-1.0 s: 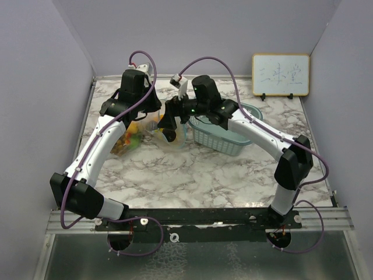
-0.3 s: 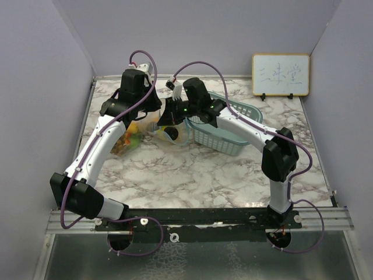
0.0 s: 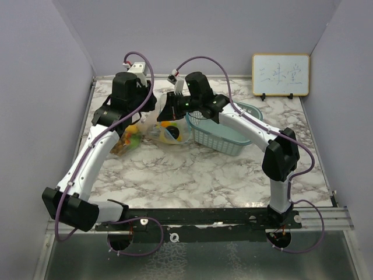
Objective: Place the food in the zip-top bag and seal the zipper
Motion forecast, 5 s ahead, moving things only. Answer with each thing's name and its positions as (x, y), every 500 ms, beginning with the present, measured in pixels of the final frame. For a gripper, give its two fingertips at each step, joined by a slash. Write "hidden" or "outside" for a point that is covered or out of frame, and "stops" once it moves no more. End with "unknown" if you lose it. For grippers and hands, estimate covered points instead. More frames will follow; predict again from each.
clear zip-top bag of fruit with blue zipper: (167, 125) (171, 121) (173, 121) (172, 123) (172, 123) (171, 122) (164, 114) (167, 125) (171, 136) (171, 137) (172, 139)
robot's left gripper: (150, 98)/(156, 99) (132, 97)/(153, 111) (149, 104)/(163, 119) (155, 107)/(165, 119) (161, 107)/(165, 111) (163, 109)/(163, 109) (160, 95)/(160, 95) (170, 112)/(170, 112) (172, 118)/(172, 118) (172, 120)/(172, 120) (172, 121)/(172, 121)
robot's right gripper: (158, 119)/(158, 119) (161, 101)/(162, 101) (162, 103)/(162, 103) (162, 104)/(162, 104) (161, 104)/(162, 105) (167, 97)/(169, 97) (182, 82)/(185, 68) (175, 107)/(175, 97) (168, 117)/(167, 108) stops

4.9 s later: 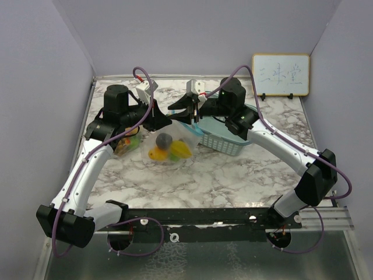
clear zip-top bag of fruit with blue zipper: (172, 139) (172, 139) (172, 138) (172, 140) (172, 139) (169, 138) (165, 136) (163, 134) (163, 130) (155, 127) (141, 125)
robot's left gripper: (172, 121)/(172, 121) (172, 121)/(172, 121) (172, 121)/(172, 121) (170, 121)/(172, 123) (172, 122)/(174, 125) (168, 118)/(168, 118) (164, 120)/(164, 120) (156, 114)/(156, 114) (145, 108)/(145, 108) (139, 107)/(139, 107) (130, 106)/(130, 106)
robot's right gripper: (167, 116)/(168, 108) (168, 115)/(168, 110) (169, 118)/(169, 113) (170, 117)/(170, 115) (169, 116)/(169, 115) (168, 118)/(168, 116) (169, 117)/(169, 115) (174, 113)/(175, 111) (184, 114)/(184, 113) (195, 113)/(195, 112) (201, 113)/(214, 100)

